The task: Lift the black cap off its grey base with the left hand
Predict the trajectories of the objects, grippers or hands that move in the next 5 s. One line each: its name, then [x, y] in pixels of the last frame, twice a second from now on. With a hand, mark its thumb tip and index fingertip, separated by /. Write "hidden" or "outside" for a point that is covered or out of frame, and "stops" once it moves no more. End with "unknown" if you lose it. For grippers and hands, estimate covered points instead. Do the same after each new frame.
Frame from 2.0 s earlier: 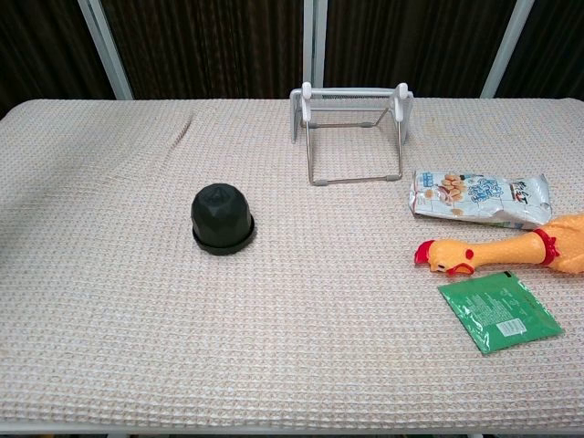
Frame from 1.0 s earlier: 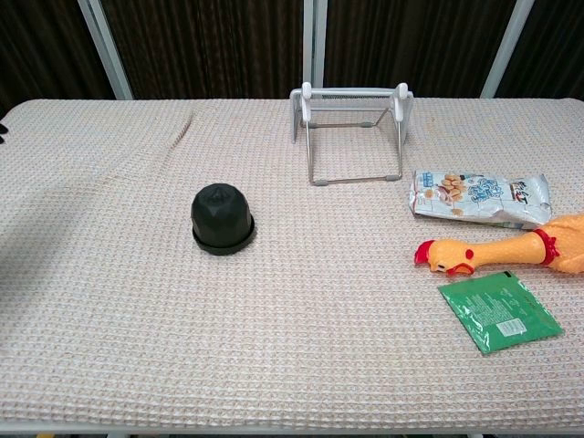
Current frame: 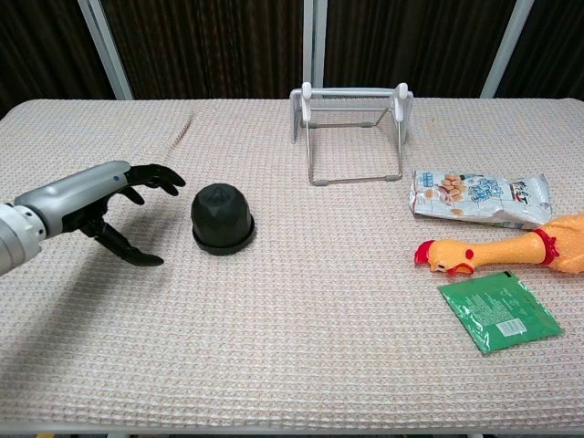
black dice cup cap: [221, 215] [221, 215] [221, 215] [221, 215] [222, 215] [224, 216] [221, 201] [191, 69] [170, 131] [174, 26] [167, 146]
dark round dice cup base: [224, 231] [224, 231] [224, 231] [224, 231] [224, 231] [225, 232] [224, 216] [196, 88] [174, 148] [178, 32] [173, 164]
left robot hand: [162, 262]/[183, 183] [189, 260]/[213, 185] [205, 260]/[230, 187] [214, 257]/[239, 186] [221, 256]/[245, 189] [226, 253]/[247, 192] [218, 237]/[245, 182] [190, 115]/[215, 52] [167, 170]/[190, 108] [176, 45]/[196, 20] [164, 185]/[184, 120]

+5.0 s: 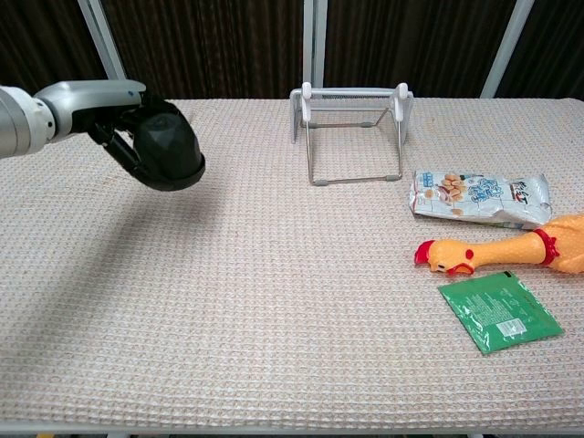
black dice cup cap: [167, 146] [269, 158] [133, 64] [197, 105] [193, 118] [230, 141] [177, 135] [177, 174] [190, 188] [197, 203] [198, 206]
dark round dice cup base: [173, 164] [273, 179] [140, 82] [202, 122] [197, 134] [236, 160] [183, 153] [182, 189] [193, 203] [200, 217] [201, 220]
left robot hand: [164, 185]/[184, 120] [260, 209]/[297, 120] [133, 103]/[151, 44] [194, 146]/[217, 83] [189, 157]/[213, 93] [227, 187]/[251, 110] [175, 176]/[197, 106] [172, 212]/[197, 146] [185, 225]/[215, 163] [188, 227]/[215, 154] [191, 221]/[214, 153]

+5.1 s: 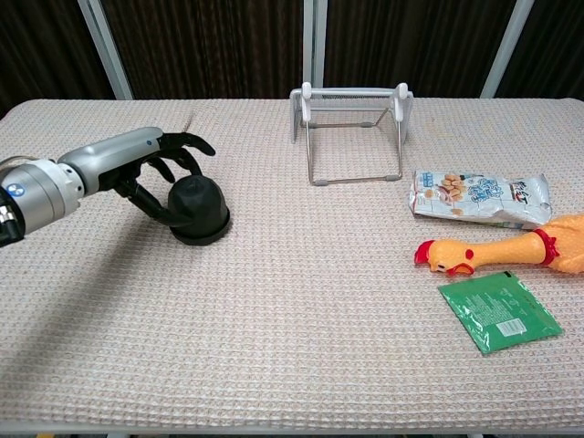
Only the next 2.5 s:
black dice cup cap: [198, 206] [199, 189] [155, 148] [117, 170] stops
left robot hand: [192, 220]/[214, 153] [191, 200]/[214, 137] [148, 156]/[163, 92] [101, 170]/[111, 98] outside outside

